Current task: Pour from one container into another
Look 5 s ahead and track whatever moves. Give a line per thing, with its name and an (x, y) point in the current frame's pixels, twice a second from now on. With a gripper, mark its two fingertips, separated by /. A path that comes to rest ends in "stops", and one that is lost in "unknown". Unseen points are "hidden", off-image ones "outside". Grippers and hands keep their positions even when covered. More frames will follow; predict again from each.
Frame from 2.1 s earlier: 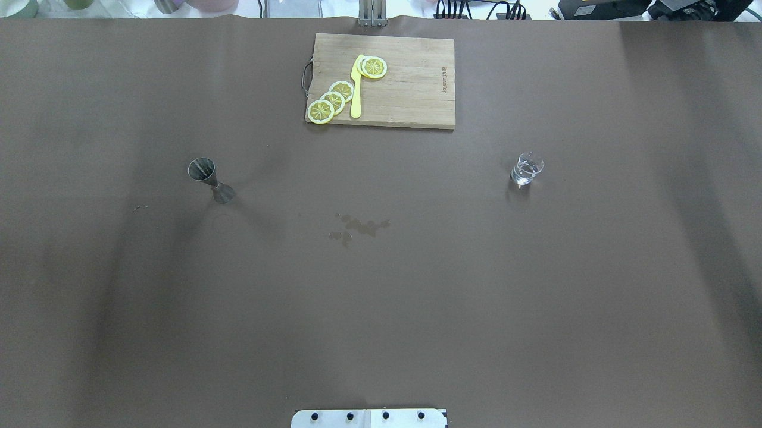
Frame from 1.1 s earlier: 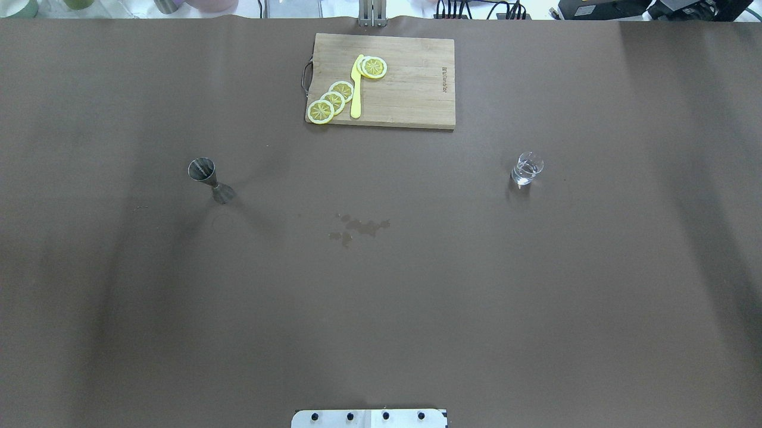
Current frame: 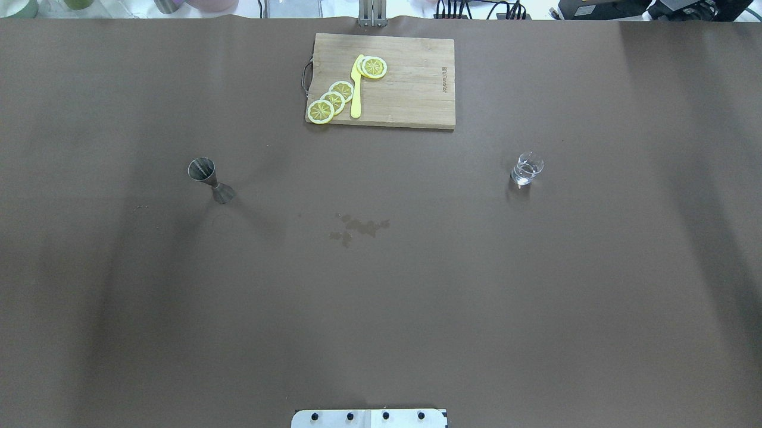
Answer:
robot's left gripper: outside outside outside outside outside outside outside outside outside outside/(16, 222) (49, 183)/(62, 218)
robot's right gripper: outside outside outside outside outside outside (710, 140)/(737, 106) (684, 144)/(702, 106) (679, 158)/(687, 118) (661, 147)/(668, 108) (638, 158)/(641, 118)

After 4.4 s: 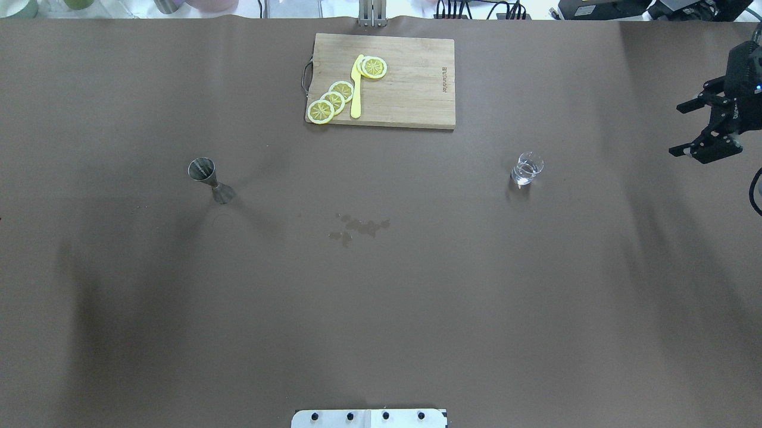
robot's left gripper: outside/(6, 222) (43, 184)/(56, 218) (68, 182)/(81, 217) (107, 183)/(120, 221) (132, 187)/(144, 228) (171, 202)/(180, 246) (194, 208)/(203, 254) (191, 215)/(207, 259) (163, 234)/(185, 279) (176, 250)/(202, 291) (127, 247)/(165, 278)
robot's right gripper: (666, 149)/(673, 110) (642, 155)/(645, 115) (626, 171)/(625, 130) (596, 179)/(593, 138) (572, 190)/(568, 150) (555, 196)/(553, 155) (550, 189)/(551, 149) (541, 186)/(543, 148) (535, 190)/(536, 152) stops

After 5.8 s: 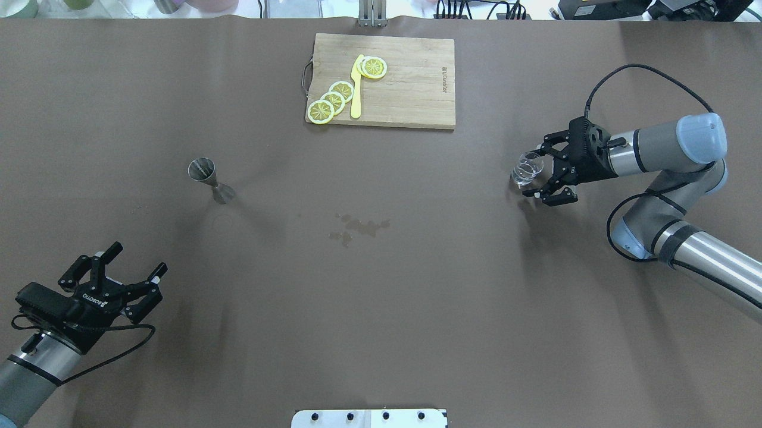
steel jigger: (210, 180) (210, 180) (210, 180) (210, 180) (210, 180) (210, 180) (210, 180) (208, 176) (211, 164) (231, 143) (275, 115)
small clear glass cup: (527, 169) (527, 169) (527, 169) (527, 169) (527, 169) (529, 160) (540, 139) (552, 117) (556, 104) (551, 87) (537, 68)
robot's left gripper: (123, 244)/(165, 264) (129, 242)/(173, 251) (137, 224)/(182, 229) (159, 204)/(204, 207) (177, 186)/(221, 187) (185, 176)/(226, 178) (196, 174)/(231, 176) (209, 171)/(224, 172) (214, 166)/(224, 167) (222, 142)/(232, 146) (275, 112)/(285, 116)
robot's right gripper: (523, 192)/(525, 158) (523, 190)/(524, 158) (519, 187)/(521, 157) (517, 188)/(519, 159) (516, 187)/(518, 162) (515, 179)/(517, 159) (523, 157)/(525, 136) (539, 134)/(540, 112) (541, 125)/(542, 103) (535, 112)/(536, 90) (521, 94)/(524, 71)

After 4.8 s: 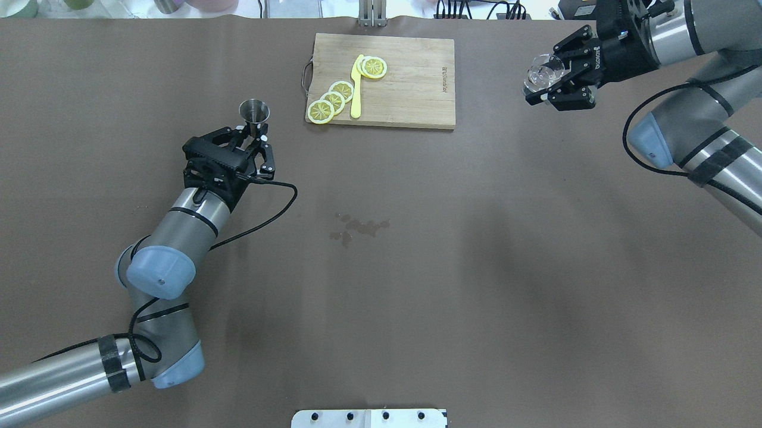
steel jigger: (256, 124) (310, 99) (332, 97) (351, 97) (360, 109) (368, 121) (373, 128) (374, 131) (375, 133) (375, 133) (384, 131)
small clear glass cup: (544, 74) (525, 56) (486, 68) (444, 83) (427, 83) (410, 82) (405, 83) (411, 86) (418, 88) (448, 90) (473, 68)
robot's left gripper: (252, 123)/(262, 127) (313, 97)/(323, 102) (332, 92)/(342, 98) (353, 98)/(362, 104) (365, 118)/(374, 124) (369, 126)/(379, 132) (371, 128)/(380, 134) (373, 133)/(383, 139) (374, 134)/(383, 140) (374, 134)/(383, 140) (385, 132)/(394, 138)
robot's right gripper: (527, 101)/(529, 78) (508, 86)/(512, 63) (478, 108)/(482, 84) (421, 118)/(426, 95) (391, 112)/(398, 89) (391, 112)/(397, 90) (397, 122)/(400, 99) (400, 130)/(400, 106) (416, 122)/(415, 99) (457, 117)/(453, 93) (471, 97)/(467, 73)

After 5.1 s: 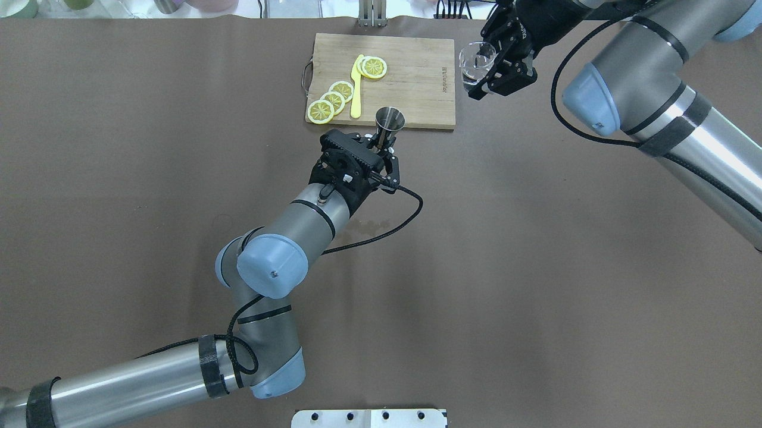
steel jigger: (386, 131) (390, 133) (395, 135) (400, 137) stops
small clear glass cup: (477, 63) (470, 81) (463, 98) (455, 116) (448, 114) (441, 111) (438, 109) (440, 110) (436, 114) (431, 115) (430, 115)
robot's left gripper: (387, 132)/(397, 138) (398, 136)/(407, 142) (399, 139)/(408, 145) stops
robot's right gripper: (467, 97)/(464, 73) (447, 102)/(444, 77) (440, 126)/(436, 100) (453, 146)/(448, 120) (454, 144)/(449, 119) (443, 139)/(438, 115) (448, 140)/(442, 116) (450, 142)/(444, 118) (447, 145)/(441, 121) stops

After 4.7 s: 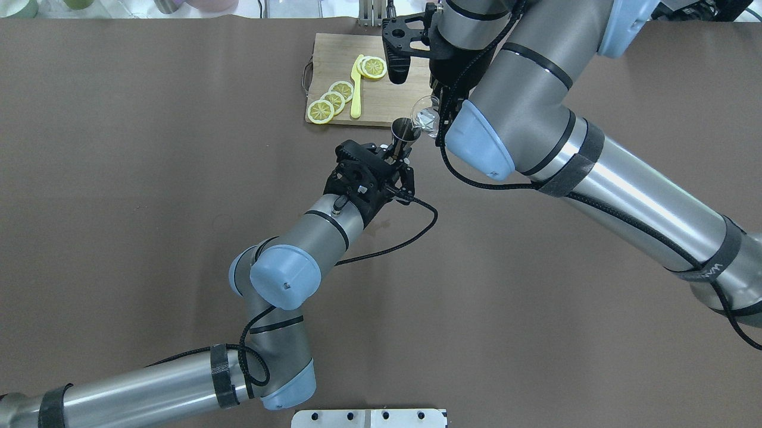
robot's right gripper: (441, 145)/(435, 122) (445, 145)/(439, 122) (447, 148)/(440, 125) (445, 152)/(439, 129) (451, 153)/(442, 131) (452, 157)/(443, 135) (450, 158)/(441, 136) (450, 156)/(441, 135) (447, 153)/(438, 132) (440, 150)/(431, 130) (438, 150)/(429, 130)

